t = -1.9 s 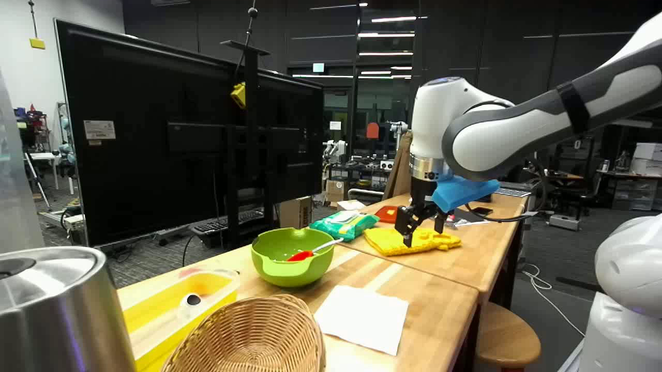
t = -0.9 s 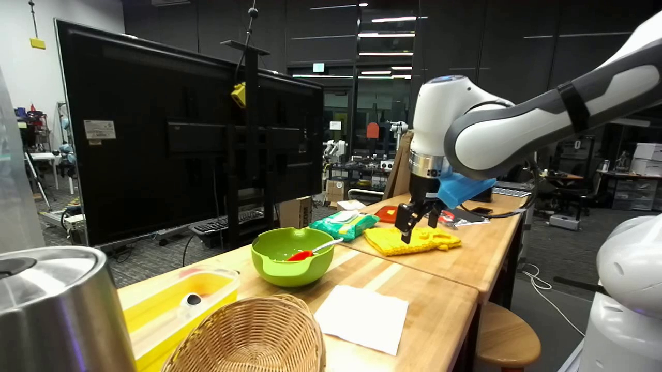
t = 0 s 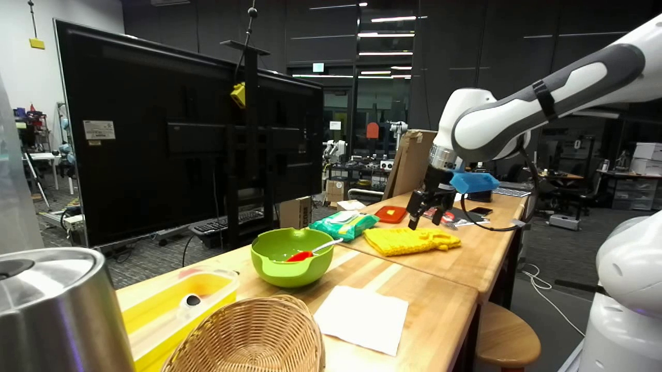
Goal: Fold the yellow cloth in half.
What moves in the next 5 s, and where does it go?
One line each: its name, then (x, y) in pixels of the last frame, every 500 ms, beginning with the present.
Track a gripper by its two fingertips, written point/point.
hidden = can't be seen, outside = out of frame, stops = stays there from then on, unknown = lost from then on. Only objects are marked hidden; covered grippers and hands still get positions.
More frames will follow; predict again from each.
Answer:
gripper: (434, 224)/(413, 228) (437, 225)/(415, 227) (449, 223)/(424, 222) (459, 214)/(433, 210) (469, 221)/(443, 217) (463, 226)/(441, 221) (460, 226)/(438, 222) (461, 231)/(439, 227) (461, 234)/(439, 230) (459, 233)/(437, 227) (451, 238)/(430, 230)

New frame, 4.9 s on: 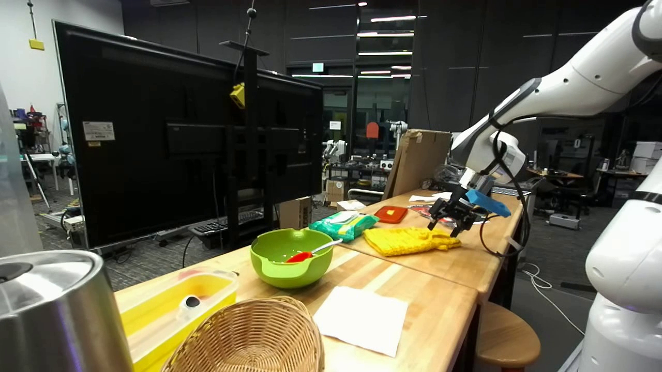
gripper: (451, 237)/(431, 230) (449, 239)/(429, 231) (452, 239)/(431, 231) (461, 237)/(440, 230) (462, 237)/(441, 230) (461, 238)/(440, 231) (456, 241)/(439, 235) (448, 240)/(443, 238) (446, 238)/(445, 238) (447, 223)/(446, 223) (442, 202)/(440, 203)

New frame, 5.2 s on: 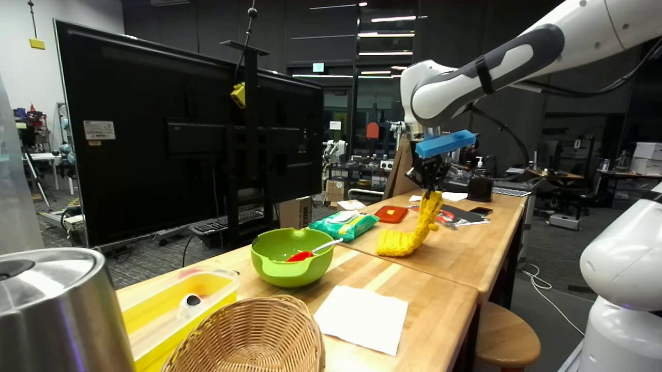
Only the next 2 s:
yellow cloth mitt: (413, 230) (402, 233) (398, 236) (394, 239) (391, 241)
gripper: (432, 198)/(430, 198) (401, 203)/(400, 204) (378, 217)/(377, 218) (382, 222)/(370, 226) (382, 216)/(358, 223)

